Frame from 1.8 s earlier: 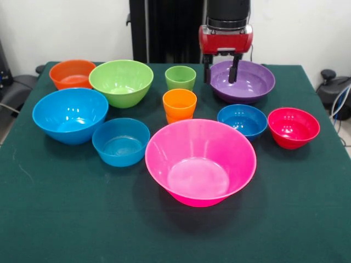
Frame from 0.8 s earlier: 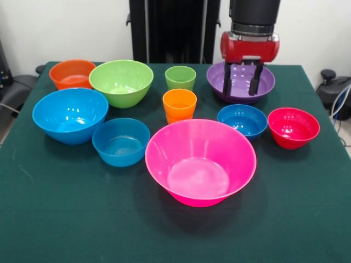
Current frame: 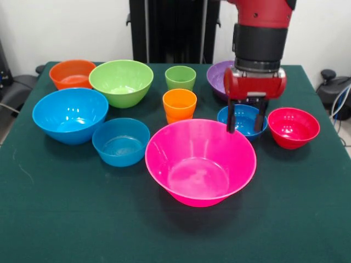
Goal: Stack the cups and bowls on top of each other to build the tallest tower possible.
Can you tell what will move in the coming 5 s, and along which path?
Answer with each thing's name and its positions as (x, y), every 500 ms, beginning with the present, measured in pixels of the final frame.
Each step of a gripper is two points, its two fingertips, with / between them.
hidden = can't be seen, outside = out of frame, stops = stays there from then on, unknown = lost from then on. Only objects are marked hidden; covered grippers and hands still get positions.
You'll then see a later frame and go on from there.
large pink bowl: (201, 163) (201, 163) (201, 163) (201, 163) (202, 163) (204, 161) (204, 161) (206, 156) (212, 149) (219, 144) (229, 144)
small dark blue bowl: (242, 123) (242, 123) (242, 123) (242, 123) (242, 123) (242, 123) (242, 123) (242, 123) (242, 123) (243, 119) (245, 116)
gripper: (257, 130)/(237, 130) (261, 152)/(240, 153) (260, 160)/(239, 161) (255, 163)/(236, 164) (254, 163)/(235, 164) (249, 163)/(242, 163) (249, 161)/(246, 162) (251, 159)/(249, 159) (258, 151)/(257, 151) (267, 144)/(266, 144) (274, 143)/(273, 143)

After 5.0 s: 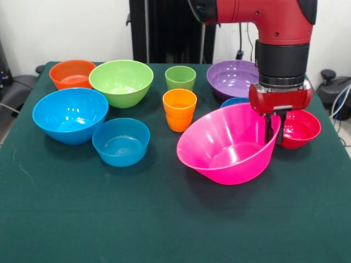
large pink bowl: (229, 144) (236, 146) (251, 151) (286, 153) (330, 155) (344, 123) (347, 88) (349, 65) (349, 52) (345, 67) (335, 86)
small red bowl: (295, 128) (295, 128) (295, 128) (295, 127) (301, 119) (304, 115) stops
gripper: (276, 143)/(276, 143) (284, 144)/(284, 144) (300, 146)/(300, 146) (339, 141)/(338, 142) outside outside outside outside outside outside outside

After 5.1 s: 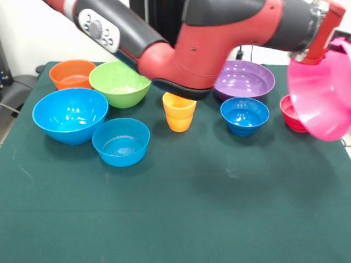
large pink bowl: (332, 89) (322, 96) (331, 98) (340, 106) (344, 113) (342, 117) (340, 125) (334, 135) (320, 136) (313, 139) (313, 144)
gripper: outside (348, 47)/(348, 48) outside outside outside outside outside outside (336, 79)/(336, 80) (321, 82)/(321, 82) (317, 90)/(317, 91)

